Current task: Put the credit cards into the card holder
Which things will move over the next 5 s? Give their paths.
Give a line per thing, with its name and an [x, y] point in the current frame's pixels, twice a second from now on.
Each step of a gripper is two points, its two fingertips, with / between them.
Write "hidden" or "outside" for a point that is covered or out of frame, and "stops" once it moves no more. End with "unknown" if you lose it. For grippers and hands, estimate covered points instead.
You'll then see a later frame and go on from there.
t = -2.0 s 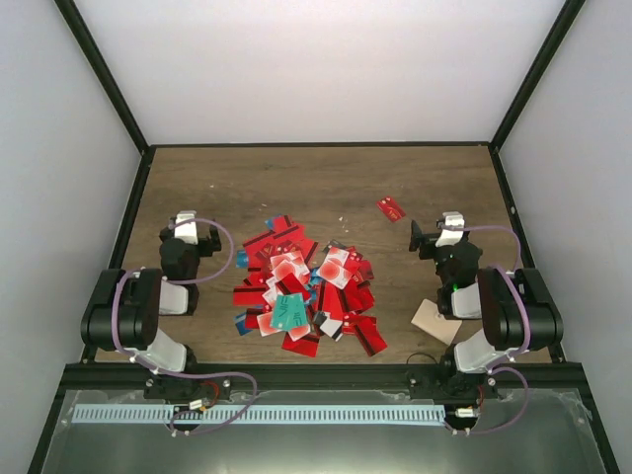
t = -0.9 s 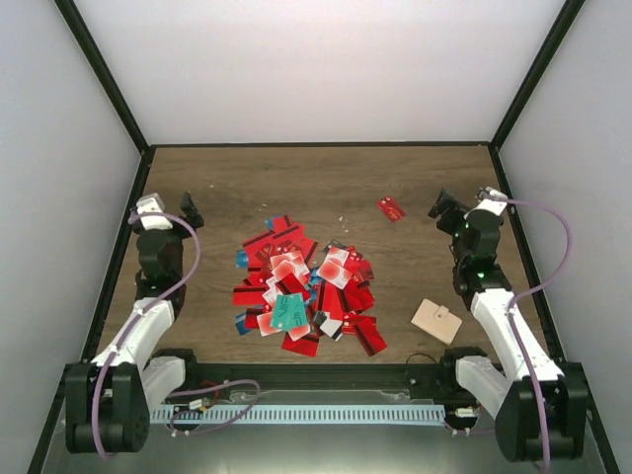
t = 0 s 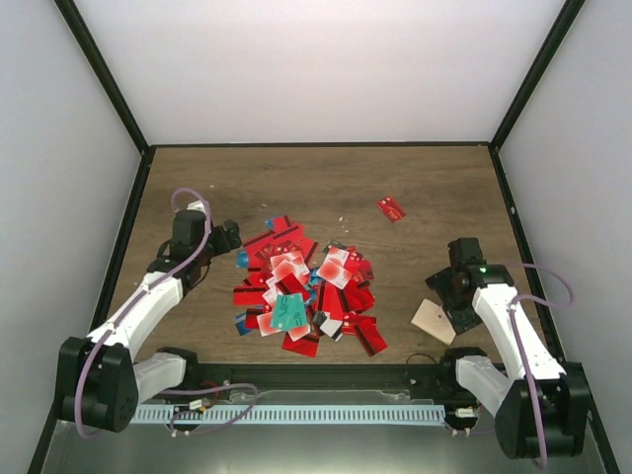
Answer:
beige card holder: [436, 322] [436, 322] [435, 320] [421, 288] [420, 278] [420, 270] [417, 264] [402, 265] [394, 266] stops
robot's left gripper: [207, 235]/[238, 225] [214, 237]/[244, 229] [216, 238]/[245, 230] [239, 237]/[267, 233] [281, 248]/[308, 249] [330, 263]/[352, 266] [356, 274]/[376, 276] [361, 273]/[379, 275] [374, 262]/[390, 265] [377, 261]/[386, 263] [381, 259]/[382, 260]
robot's right gripper: [435, 289]/[456, 323] [431, 297]/[449, 324] [435, 310]/[440, 317] [423, 279]/[427, 285] [407, 234]/[429, 260] [421, 227]/[447, 249] [411, 239]/[437, 261] [390, 252]/[409, 275] [396, 257]/[415, 276] [399, 267]/[405, 272] [399, 268]/[404, 272]

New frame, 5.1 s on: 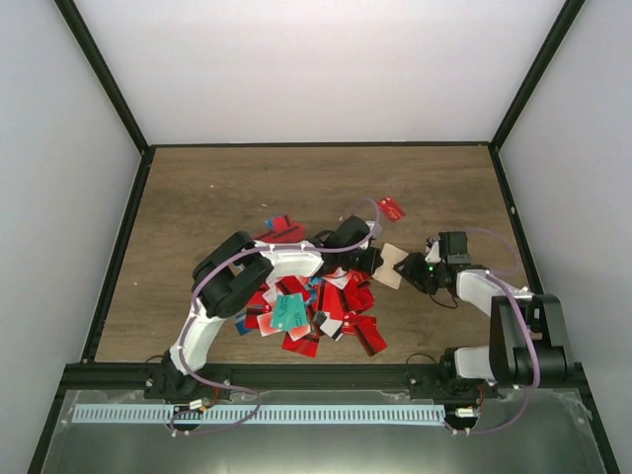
beige card holder: [391, 266] [373, 242] [358, 229] [357, 238] [354, 247] [352, 256] [339, 259] [332, 251] [322, 239] stops
robot's left gripper: [380, 261]/[381, 261] [361, 232]/[362, 232] [345, 224]/[346, 225] [346, 235]/[347, 235] [340, 242]/[342, 243] [319, 247]/[327, 260] [325, 261]/[325, 269] [327, 257]/[328, 258] [316, 243]/[317, 244] stops
robot's right gripper: [395, 267]/[405, 275] [385, 241]/[402, 251] [377, 243]/[381, 242] [372, 237]/[373, 237] [368, 236]/[368, 235] [364, 242]/[363, 241] [349, 242]/[348, 241] [343, 230]/[343, 219] [337, 238]/[351, 234] [329, 239]/[343, 239] [323, 236]/[338, 236]

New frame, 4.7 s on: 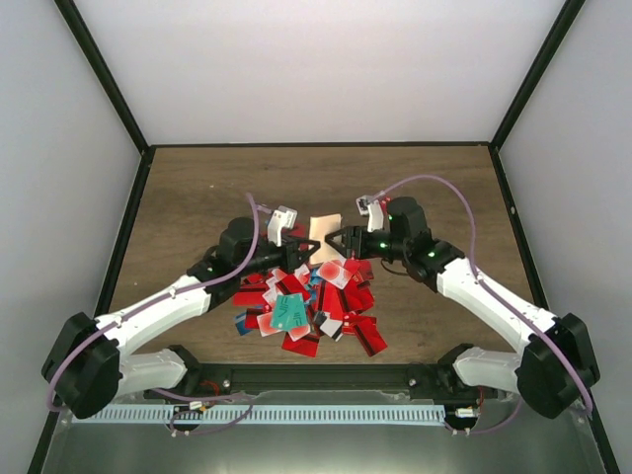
beige card holder: [325, 239] [323, 237] [319, 239] [316, 241] [312, 243] [318, 210] [320, 213] [327, 218] stops
robot's left gripper: [319, 244]/[320, 244] [318, 242]/[319, 243] [315, 245]/[316, 246] [312, 246]/[313, 246] [310, 248]/[311, 248] [313, 216]/[314, 217] [314, 219]/[315, 219] [320, 224]/[321, 224] [325, 227]/[326, 227] [328, 219]/[329, 219] [319, 214]/[326, 214]
robot's right gripper: [326, 239]/[340, 238] [323, 237]/[338, 236] [324, 236]/[342, 235] [321, 237]/[339, 236] [320, 240]/[336, 238] [366, 233]/[384, 235] [348, 228]/[364, 224] [339, 229]/[351, 225] [343, 223]/[348, 222] [346, 220]/[347, 220] [341, 223]/[341, 223]

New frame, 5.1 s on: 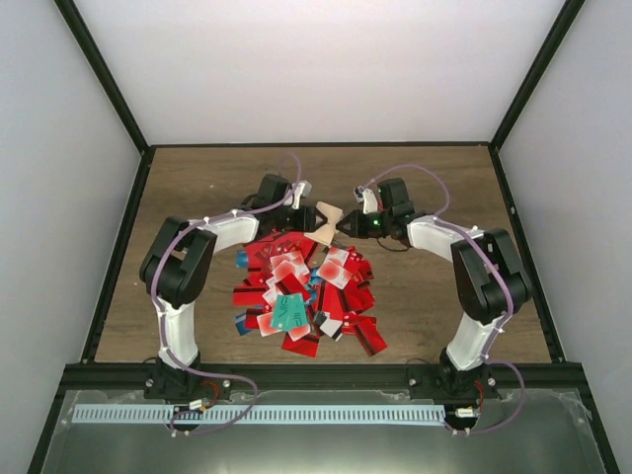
beige card holder: [324, 223] [325, 225] [326, 226] [328, 225] [329, 221] [333, 222] [336, 224] [338, 220] [339, 218] stops
robot's left gripper: [312, 219]/[326, 219] [298, 219]/[322, 223] [310, 219]/[333, 226] [307, 221]/[328, 227] [305, 213]/[324, 218] [310, 206]/[328, 210] [316, 211]/[335, 217] [317, 212]/[338, 221] [317, 210]/[338, 220] [319, 203]/[334, 210] [328, 211]/[330, 212]
robot's right gripper: [338, 226]/[338, 226] [341, 223]/[341, 223] [340, 223]/[340, 223] [341, 223]/[341, 224] [345, 225]/[345, 225] [350, 225]/[350, 225] [355, 225]/[355, 225] [352, 217]/[352, 217] [352, 217]/[352, 217] [353, 218]/[353, 218] [358, 218]/[358, 218]

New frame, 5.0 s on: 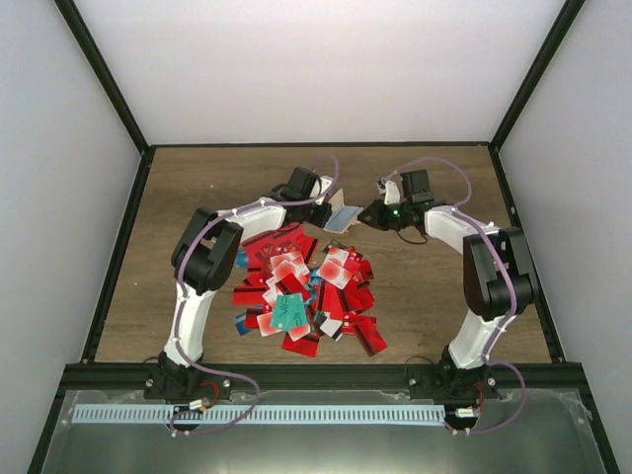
beige card holder: [341, 214] [333, 224] stops
robot's left gripper: [328, 212]/[329, 213] [317, 223]/[318, 223] [318, 229]/[319, 228] [312, 238]/[320, 234] [293, 237]/[313, 232] [268, 282]/[294, 282] [265, 302]/[296, 307] [269, 306]/[296, 311] [278, 304]/[297, 308] [277, 303]/[288, 305] [270, 303]/[298, 309]
robot's right gripper: [360, 217]/[360, 217] [367, 218]/[372, 220] [337, 218]/[343, 220] [326, 226]/[330, 227] [309, 228]/[314, 229] stops

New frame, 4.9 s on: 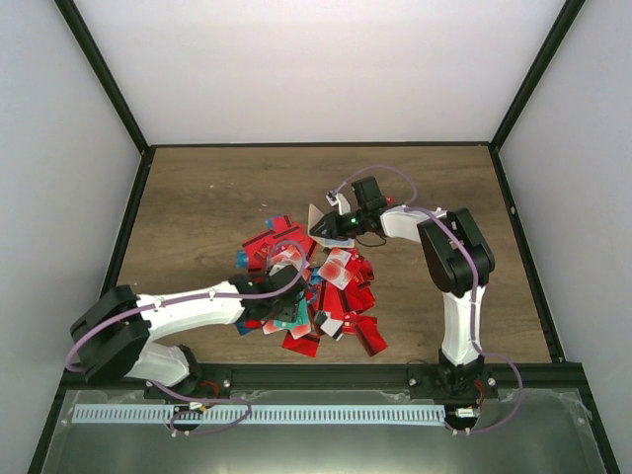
teal credit card: [285, 311] [288, 311] [290, 310] [299, 298] [313, 270] [334, 218] [333, 211] [332, 207] stops
robot's left gripper: [270, 302]/[294, 307] [274, 308]/[302, 315] [281, 306]/[300, 311] [276, 301]/[295, 306] [300, 268]/[319, 271] [329, 209]/[346, 209] [322, 206]/[337, 206] [323, 205]/[338, 205] [325, 206]/[339, 205] [323, 208]/[339, 207] [303, 193]/[330, 191]
robot's right gripper: [310, 233]/[316, 234] [311, 234]/[316, 235] [311, 235]/[316, 235] [311, 232]/[316, 233] [313, 231]/[318, 231] [325, 227]/[330, 228] [338, 230]/[343, 231] [334, 222]/[339, 224] [333, 217]/[337, 219] stops

